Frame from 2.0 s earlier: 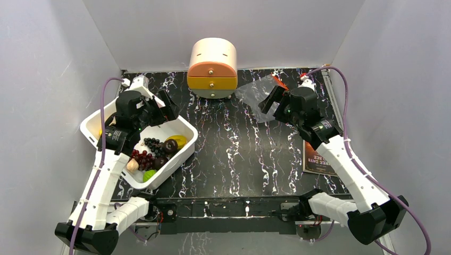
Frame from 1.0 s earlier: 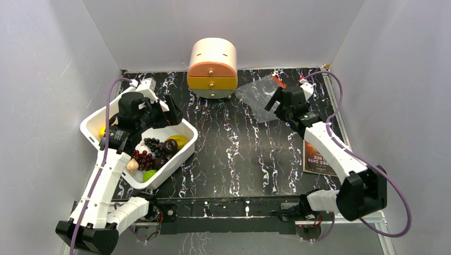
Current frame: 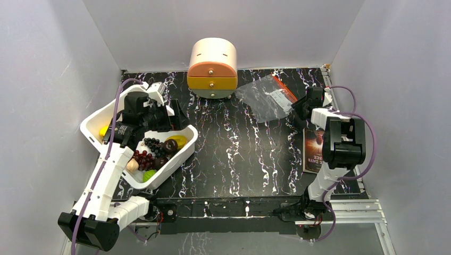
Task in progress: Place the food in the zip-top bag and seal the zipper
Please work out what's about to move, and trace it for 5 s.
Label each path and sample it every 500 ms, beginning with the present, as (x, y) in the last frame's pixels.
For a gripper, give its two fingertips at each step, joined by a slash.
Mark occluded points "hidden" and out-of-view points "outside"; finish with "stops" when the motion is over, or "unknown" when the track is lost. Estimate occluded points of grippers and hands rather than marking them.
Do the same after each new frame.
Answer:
clear zip-top bag with orange zipper: (266, 98) (266, 98) (266, 97) (275, 93) (267, 100) (249, 114) (239, 123) (233, 127) (234, 128) (230, 127) (228, 126)
robot's left gripper: (173, 122)/(191, 121) (172, 122)/(190, 122) (169, 120)/(187, 120) (170, 123)/(188, 122) (179, 116)/(195, 118) (205, 114)/(218, 124) (230, 118)/(240, 131) (241, 126)/(241, 126) (235, 130)/(235, 130) (225, 119)/(225, 119) (224, 118)/(224, 118)
robot's right gripper: (295, 106)/(298, 110) (294, 106)/(296, 111) (293, 107)/(293, 107) (300, 94)/(300, 94) (285, 100)/(285, 100) (268, 104)/(268, 104) (256, 112)/(256, 112) (255, 116)/(255, 116) (258, 106)/(262, 112) (268, 108)/(271, 115) (258, 110)/(260, 118)

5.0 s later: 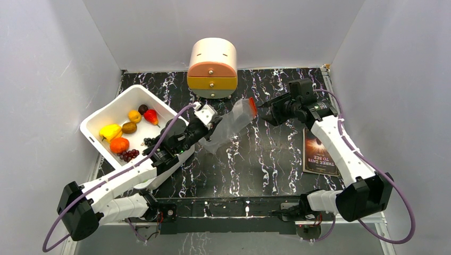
clear zip-top bag with orange zipper: (228, 126) (226, 126) (224, 128) (227, 133) (228, 134) (229, 135) (230, 131) (258, 117) (257, 128) (241, 130) (237, 128)
robot's left gripper: (224, 118)/(224, 118) (224, 120)/(224, 120) (224, 122)/(224, 122) (225, 124)/(225, 124) (225, 125)/(225, 125) (225, 125)/(225, 125) (214, 113)/(225, 123) (210, 107)/(224, 113) (222, 115)/(236, 115) (227, 124)/(235, 123) (227, 121)/(227, 121)
robot's right gripper: (260, 108)/(262, 116) (255, 111)/(258, 120) (253, 113)/(256, 123) (255, 113)/(258, 124) (255, 116)/(257, 127) (254, 120)/(254, 121) (256, 114)/(256, 114) (271, 95)/(271, 95) (240, 118)/(240, 118) (236, 117)/(236, 117) (248, 110)/(248, 110)

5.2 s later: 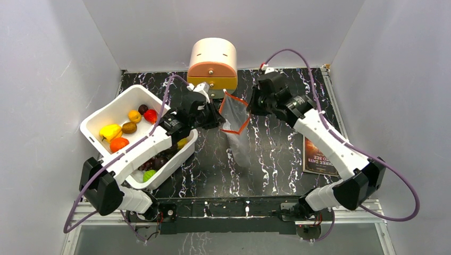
clear zip-top bag with orange zipper: (237, 127) (240, 125) (243, 125) (246, 122) (247, 123) (247, 124) (247, 124) (246, 124) (245, 124) (241, 126) (234, 127)
dark round plum: (170, 146) (170, 146) (170, 146) (170, 146) (170, 146) (170, 146) (170, 146) (168, 142) (165, 131) (176, 122) (199, 111)
robot's left gripper: (227, 120)/(227, 120) (222, 121)/(226, 120) (209, 117)/(227, 117) (186, 123)/(207, 122) (159, 132)/(177, 124) (161, 144)/(178, 135) (164, 148)/(180, 140) (167, 148)/(178, 142) (162, 139)/(173, 134) (162, 126)/(173, 121) (185, 118)/(193, 113)
robot's right gripper: (248, 109)/(248, 109) (255, 107)/(255, 107) (249, 105)/(249, 105) (252, 105)/(252, 105) (251, 106)/(251, 106) (251, 106)/(251, 106) (251, 107)/(251, 107) (251, 107)/(251, 107) (250, 108)/(250, 108) (248, 108)/(248, 108) (237, 110)/(237, 110)

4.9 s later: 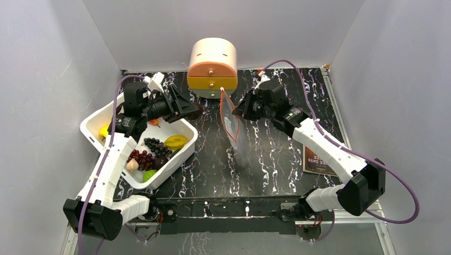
dark round plum: (195, 111) (215, 113) (219, 119) (217, 125) (222, 133) (232, 140) (234, 145) (231, 148) (230, 147) (230, 146) (235, 146)
robot's left gripper: (192, 113)/(198, 108) (213, 114)/(216, 110) (217, 121)/(222, 117) (213, 129)/(220, 125) (212, 129)/(222, 124) (204, 121)/(215, 118) (211, 126)/(221, 122) (215, 121)/(224, 117) (216, 123)/(220, 121) (215, 122)/(215, 122) (207, 120)/(218, 116)
robot's right gripper: (233, 112)/(233, 112) (227, 116)/(227, 116) (227, 115)/(227, 115) (226, 116)/(226, 116) (227, 116)/(227, 116) (233, 114)/(233, 114) (233, 113)/(233, 113) (232, 115)/(232, 115) (232, 116)/(232, 116) (247, 108)/(247, 108) (245, 112)/(245, 112)

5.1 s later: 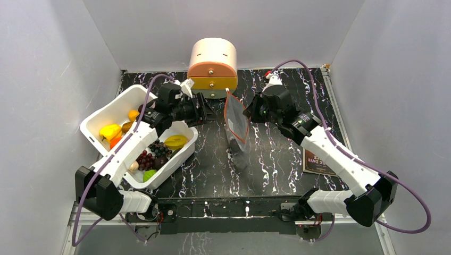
black grape bunch: (156, 147) (156, 147) (156, 147) (156, 147) (156, 147) (157, 148) (157, 149) (157, 149) (155, 145) (153, 136) (159, 121)
robot's left gripper: (210, 121)/(219, 117) (186, 118)/(203, 112) (164, 125)/(179, 115) (153, 139)/(166, 125) (153, 152)/(164, 138) (153, 153)/(163, 139) (156, 154)/(165, 142) (157, 151)/(161, 146) (154, 147)/(156, 144) (149, 129)/(152, 126) (162, 117)/(165, 114)
robot's right gripper: (245, 112)/(245, 112) (244, 112)/(244, 112) (243, 113)/(243, 113) (243, 113)/(243, 113) (244, 112)/(244, 112) (243, 113)/(243, 113) (243, 115)/(243, 115) (242, 116)/(242, 116) (242, 115)/(242, 115) (241, 113)/(241, 113) (235, 114)/(235, 114)

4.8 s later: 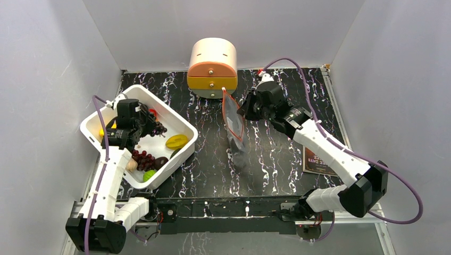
clear zip-top bag with orange zipper: (235, 128) (231, 128) (228, 126) (229, 122) (227, 124) (225, 127) (227, 132) (225, 133) (228, 136) (232, 144) (233, 137)
dark round plum: (236, 144) (235, 144) (234, 143) (237, 134) (235, 135) (233, 138) (233, 139) (228, 144) (235, 144) (240, 153) (240, 144)
black grape bunch: (154, 125) (169, 112) (205, 111) (215, 116) (214, 117) (212, 117) (209, 120) (209, 120) (207, 125) (210, 135) (213, 128)
robot's left gripper: (152, 124)/(155, 121) (171, 110)/(174, 108) (206, 109)/(209, 108) (219, 113)/(221, 112) (214, 118)/(216, 117) (213, 117)/(216, 116) (209, 120)/(212, 118) (210, 117)/(213, 116) (209, 123)/(211, 122) (208, 125)/(217, 119) (204, 123)/(213, 122)
robot's right gripper: (239, 111)/(239, 111) (232, 113)/(232, 113) (228, 110)/(228, 110) (224, 108)/(224, 108) (223, 106)/(223, 106) (218, 111)/(218, 111) (216, 114)/(216, 114) (214, 117)/(214, 117) (213, 118)/(213, 118) (213, 121)/(213, 121) (218, 116)/(218, 116)

